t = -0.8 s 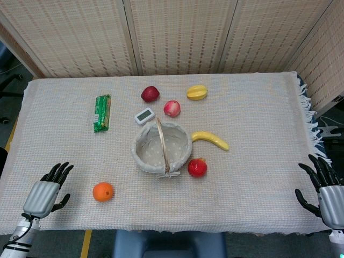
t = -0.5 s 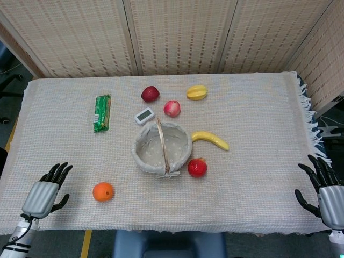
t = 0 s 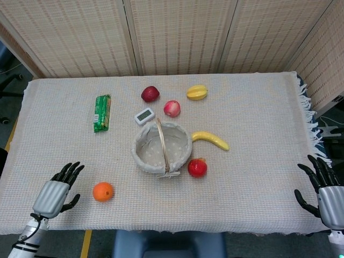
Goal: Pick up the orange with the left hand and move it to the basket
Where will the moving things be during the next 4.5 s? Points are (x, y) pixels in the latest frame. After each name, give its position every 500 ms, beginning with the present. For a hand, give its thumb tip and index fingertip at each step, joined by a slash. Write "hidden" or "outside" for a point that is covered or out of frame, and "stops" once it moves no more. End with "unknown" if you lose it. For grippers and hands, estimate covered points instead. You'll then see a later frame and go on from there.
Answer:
orange: (103, 192) (103, 192) (104, 192) (104, 191) (102, 189) (104, 163) (127, 147) (138, 148) (142, 151) (139, 153)
left robot hand: (79, 195)/(84, 166) (100, 199)/(106, 170) (112, 200)/(119, 172) (112, 199)/(117, 172) (111, 195)/(114, 174) (114, 168)/(117, 149) (135, 153)/(140, 135) (145, 155)/(151, 132) (150, 159)/(157, 131) (147, 159)/(154, 132)

